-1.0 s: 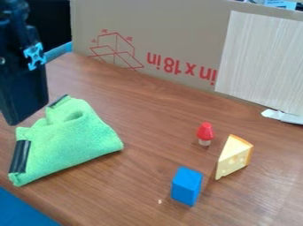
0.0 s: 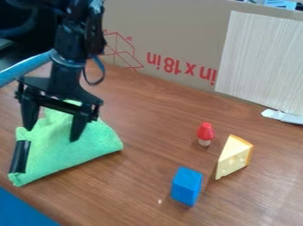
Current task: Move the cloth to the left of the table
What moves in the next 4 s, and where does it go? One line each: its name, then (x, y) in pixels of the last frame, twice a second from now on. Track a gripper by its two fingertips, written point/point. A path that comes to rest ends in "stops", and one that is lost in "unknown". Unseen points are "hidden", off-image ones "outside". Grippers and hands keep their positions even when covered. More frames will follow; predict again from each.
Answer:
green cloth with black tape: (64, 140) (65, 135) (65, 131) (65, 126) (79, 108) (94, 92) (101, 101) (125, 123) (151, 133)
black robot gripper: (29, 130)/(72, 142) (32, 126)/(71, 138) (34, 122)/(69, 134) (37, 118)/(68, 130) (54, 105)/(83, 112) (71, 92)/(99, 95) (77, 100)/(107, 106) (99, 119)/(131, 129) (124, 130)/(158, 140)

